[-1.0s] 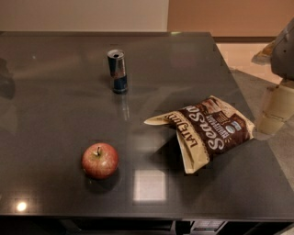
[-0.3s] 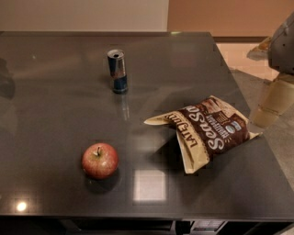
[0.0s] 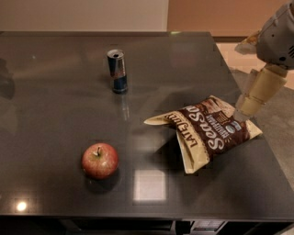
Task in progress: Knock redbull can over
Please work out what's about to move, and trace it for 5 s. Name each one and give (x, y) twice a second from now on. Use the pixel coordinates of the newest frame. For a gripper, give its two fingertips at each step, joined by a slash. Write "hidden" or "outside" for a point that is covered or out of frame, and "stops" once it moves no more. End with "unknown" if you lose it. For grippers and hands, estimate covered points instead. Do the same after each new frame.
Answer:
blue and silver Red Bull can: (118, 72) (118, 72) (118, 72) (118, 72) (118, 72) (118, 72) (118, 72) (118, 72) (118, 72) (119, 70) (123, 68)
robot gripper: (239, 117)/(238, 49) (214, 100)/(219, 41) (186, 85)/(198, 36) (164, 79)/(180, 36) (147, 74)/(166, 34) (133, 71)/(154, 35) (121, 73)/(142, 38) (113, 72)/(135, 39) (107, 69)/(126, 44) (109, 63)/(119, 50) (112, 61)/(119, 51)

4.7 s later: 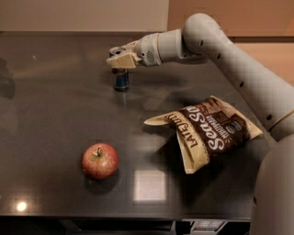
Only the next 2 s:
blue and silver Red Bull can: (119, 69) (125, 67) (130, 69) (136, 73) (139, 76)
robot gripper: (109, 61)/(117, 52) (113, 60)/(120, 51) (118, 64)/(123, 55) (123, 71)/(126, 61) (126, 78)/(129, 67)

